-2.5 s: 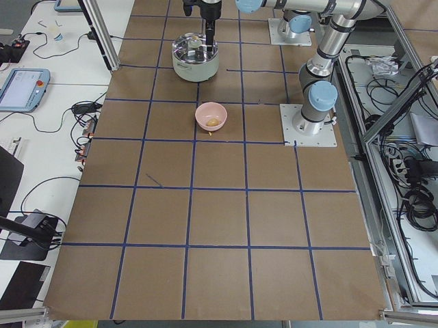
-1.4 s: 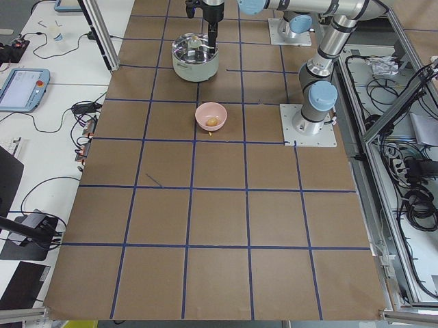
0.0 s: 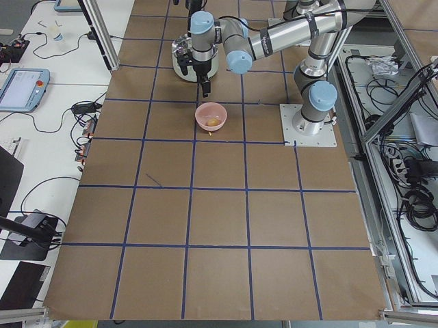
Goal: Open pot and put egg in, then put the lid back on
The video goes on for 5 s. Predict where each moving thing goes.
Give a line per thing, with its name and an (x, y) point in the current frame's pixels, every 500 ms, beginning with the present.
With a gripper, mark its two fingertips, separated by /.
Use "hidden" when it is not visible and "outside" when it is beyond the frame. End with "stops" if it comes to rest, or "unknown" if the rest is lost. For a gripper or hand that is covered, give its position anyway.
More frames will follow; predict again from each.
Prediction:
glass pot lid: (194, 46) (194, 46) (194, 45) (194, 44) (193, 40) (191, 25) hidden hidden hidden hidden (197, 0)
robot's left gripper: (205, 97)/(200, 83) (208, 107)/(200, 94) (206, 112)/(198, 99) (211, 116)/(201, 105) (215, 119)/(207, 107) (216, 123)/(209, 110) (215, 125)/(209, 112) (215, 124)/(208, 111) (216, 124)/(206, 112) stops
robot's right gripper: (189, 38)/(191, 28) (193, 46)/(195, 36) (194, 47)/(195, 38) (193, 45)/(194, 39) (192, 39)/(192, 33) (189, 21)/(190, 16) outside outside stops

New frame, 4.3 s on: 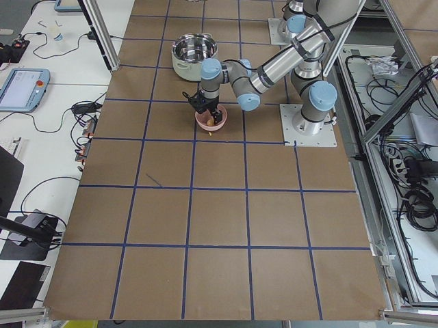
brown egg: (211, 122) (210, 121) (209, 121) (208, 120) (205, 119) (202, 113) (194, 92) (191, 66) (189, 51) (185, 50) (182, 51)
robot's left gripper: (216, 124)/(205, 112) (215, 124)/(205, 113) (213, 123)/(206, 115) (212, 122)/(207, 116) (212, 122)/(206, 117) (206, 118)/(201, 112) (198, 95)/(193, 88) (196, 66)/(193, 59) (192, 52)/(189, 46) (185, 52)/(182, 45) (185, 56)/(181, 49)

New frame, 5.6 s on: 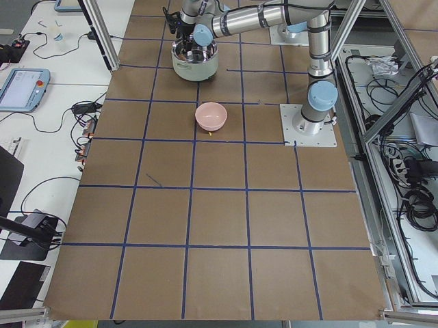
glass pot lid: hidden hidden hidden (195, 23) (195, 31) (194, 39) (194, 44) stops
robot's left gripper: (184, 54)/(178, 40) (193, 56)/(187, 42) (216, 56)/(212, 43) (225, 52)/(222, 39) (216, 50)/(214, 37) (211, 49)/(210, 36) stops
robot's right gripper: outside outside outside (193, 16)/(194, 12) (194, 29)/(194, 25) (192, 36)/(192, 31) (192, 39)/(192, 34) stops

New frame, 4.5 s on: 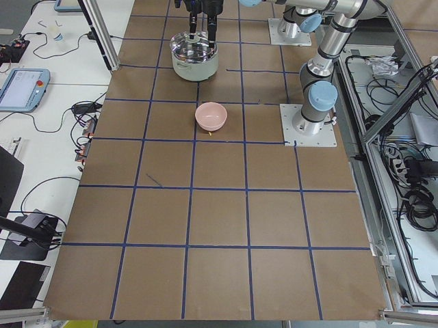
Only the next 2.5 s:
robot's right gripper: (192, 40)/(192, 35) (192, 41)/(192, 36) (192, 41)/(192, 37) (192, 41)/(192, 36) (191, 39)/(191, 33) (188, 12)/(190, 3)

